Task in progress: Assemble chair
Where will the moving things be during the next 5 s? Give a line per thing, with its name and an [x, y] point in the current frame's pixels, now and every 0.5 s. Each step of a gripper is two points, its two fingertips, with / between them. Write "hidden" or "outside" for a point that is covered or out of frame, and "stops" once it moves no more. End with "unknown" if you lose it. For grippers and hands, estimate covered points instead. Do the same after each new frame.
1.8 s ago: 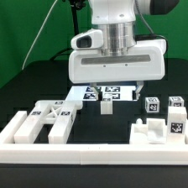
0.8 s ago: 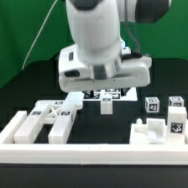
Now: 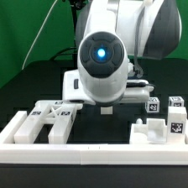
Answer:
white chair leg with tags: [107, 104] [106, 104] [106, 104] [108, 92] [116, 69] [129, 68] [129, 73] [137, 91] [134, 100] [140, 109] [144, 115]
gripper: [93, 103]/[119, 102] [96, 103]/[116, 104] [100, 104]/[111, 104] [104, 90]/[116, 90] [105, 73]/[118, 72] [122, 64]/[137, 62] [117, 68]/[133, 66] [126, 84]/[143, 83] [118, 87]/[134, 88] [129, 100]/[144, 100] [136, 108]/[151, 108]

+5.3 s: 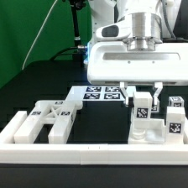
white chair leg with tags: [142, 115] [138, 114] [140, 120] [139, 122] [138, 122] [139, 122] [140, 122] [140, 122] [138, 122] [140, 123] [142, 123]
white chair seat: [156, 135] [156, 135] [156, 134] [156, 134] [156, 134] [156, 134] [158, 134] [158, 134] [158, 134] [160, 135] [161, 135]
white chair leg with tags: [175, 126] [175, 126] [175, 126] [175, 126] [175, 126] [176, 126] [177, 126] [177, 126] [178, 126] [180, 126] [181, 127]
gripper: [133, 107]/[149, 107] [130, 105]/[145, 106] [132, 113]/[147, 113] [131, 114]/[147, 114] [122, 114]/[156, 115] [122, 110]/[157, 109] [124, 113]/[161, 110] [120, 112]/[155, 110] [130, 111]/[145, 111] [137, 111]/[148, 115] [143, 112]/[149, 116]

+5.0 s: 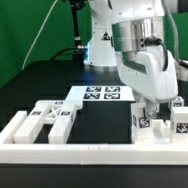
gripper: [143, 112]/[149, 116] [125, 113]/[156, 116] [120, 115]/[155, 115] [130, 115]/[144, 116] [137, 115]/[142, 119] [136, 115]/[139, 121] [132, 114]/[159, 119] [127, 116]/[160, 118] [136, 116]/[149, 118] [147, 116]/[148, 121] [141, 116]/[151, 121]

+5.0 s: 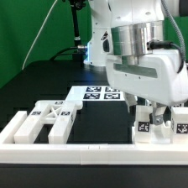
gripper: [141, 116]/[151, 121] [125, 117]/[156, 121] [131, 120]/[161, 122] [136, 119]/[148, 123] [143, 116]/[147, 122] [132, 116]/[158, 123] [124, 119]/[160, 121] [134, 120]/[150, 121] [138, 117]/[149, 122] [144, 117]/[145, 123] [137, 115]/[151, 126]

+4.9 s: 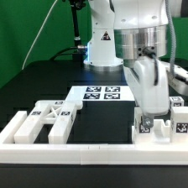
white chair leg with tags: [144, 127] [144, 127] [142, 126] [139, 126] [140, 127] stops
gripper: [141, 116]/[148, 125] [131, 117]/[160, 125] [119, 121]/[155, 121] [129, 121]/[145, 122] [136, 119]/[149, 123] [142, 119]/[144, 125] [141, 119]/[140, 125] [139, 97]/[139, 108] [137, 93]/[137, 104] [137, 94]/[137, 105] [132, 96]/[148, 103]

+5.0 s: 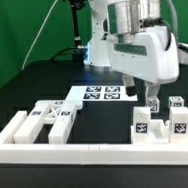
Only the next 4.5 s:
white chair leg with tags: [142, 127] [142, 127] [142, 127] [142, 127] [142, 127] [141, 126] [141, 126] [140, 126] [140, 126] [116, 110]
white chair seat: [160, 135] [160, 135] [160, 135] [160, 135] [160, 135] [160, 135] [159, 135] [159, 135] [158, 135] [132, 116]
white chair leg with tags: [179, 127] [179, 127] [179, 127] [179, 127] [179, 127] [179, 126] [179, 126] [178, 126] [178, 126] [152, 111]
gripper: [132, 96]/[148, 103] [128, 98]/[153, 103] [111, 99]/[146, 99] [109, 100]/[144, 100] [108, 115]/[141, 116] [115, 133]/[148, 134] [121, 135]/[141, 136] [130, 135]/[132, 135] [130, 135]/[132, 135] [101, 120]/[103, 120]

